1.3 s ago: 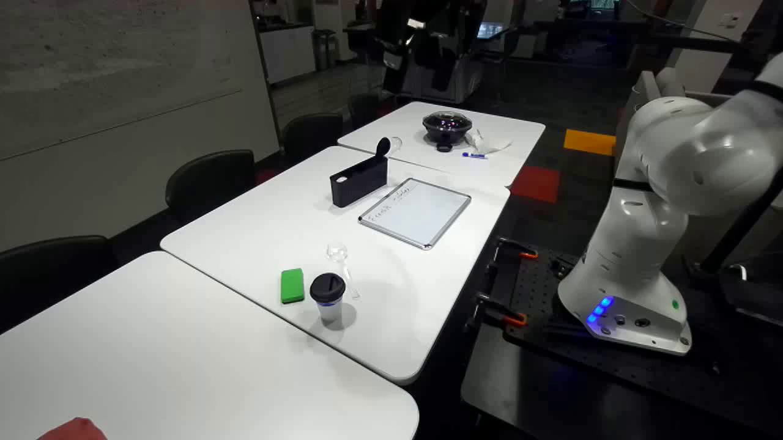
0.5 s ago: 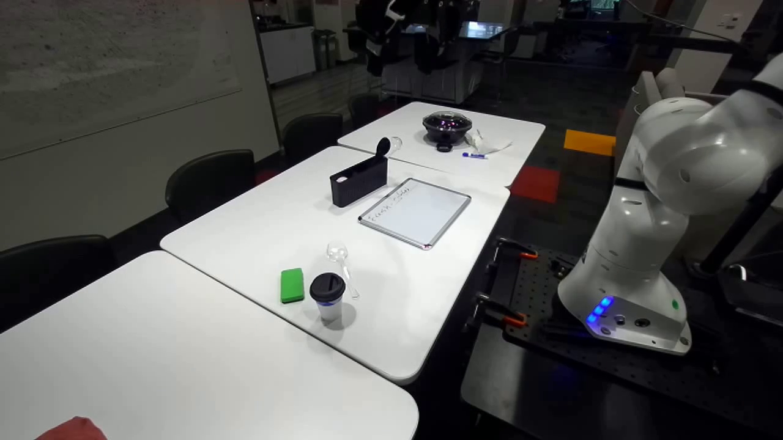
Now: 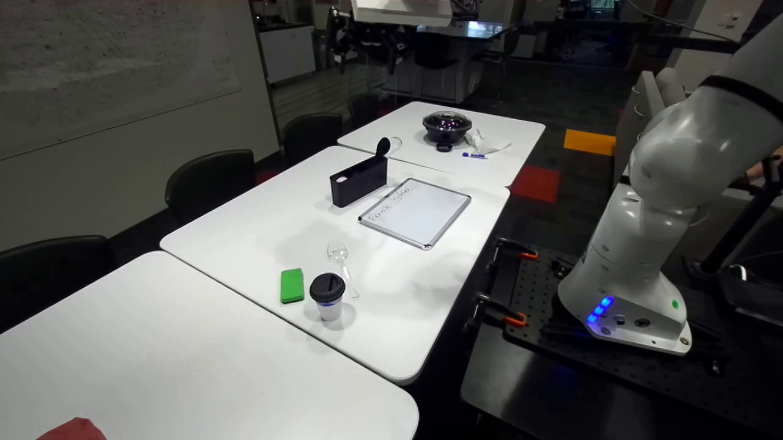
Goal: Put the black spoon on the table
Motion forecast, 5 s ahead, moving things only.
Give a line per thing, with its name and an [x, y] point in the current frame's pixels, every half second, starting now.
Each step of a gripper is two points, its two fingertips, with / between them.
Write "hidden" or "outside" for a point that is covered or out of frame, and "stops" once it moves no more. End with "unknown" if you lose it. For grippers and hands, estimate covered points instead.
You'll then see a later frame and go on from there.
gripper: [385, 72]/[340, 71] [369, 99]/[330, 96] [366, 105]/[331, 98] [359, 145]/[336, 131] [370, 157]/[356, 142] [376, 156]/[364, 142] [379, 158]/[367, 144] [387, 159]/[374, 148] [382, 162]/[368, 152] stops

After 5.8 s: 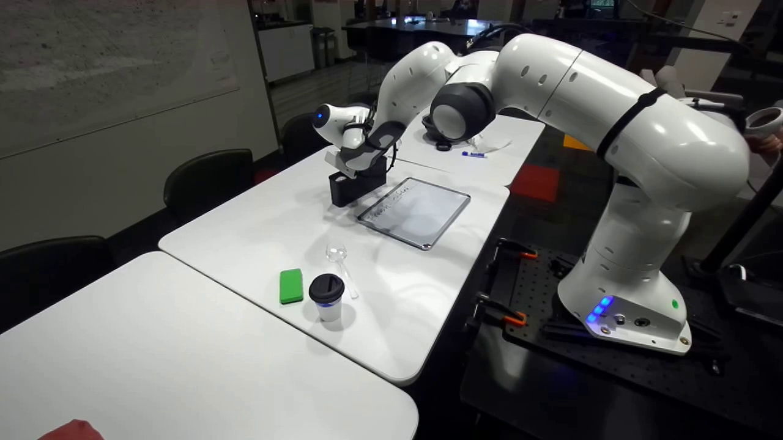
black spoon: [368, 166] [368, 166] [369, 164] [364, 144] [350, 133] [331, 152] [327, 164] [327, 174] [317, 204] [314, 223] [319, 234]
gripper: [382, 164]/[365, 154] [381, 161]/[373, 157] [377, 156]/[373, 154] [372, 134]/[369, 132] [359, 125]/[356, 123] [339, 146]/[336, 143] [335, 164]/[332, 160] [338, 168]/[335, 165] [328, 204]/[326, 200] [328, 225]/[326, 221] [329, 232]/[328, 227]

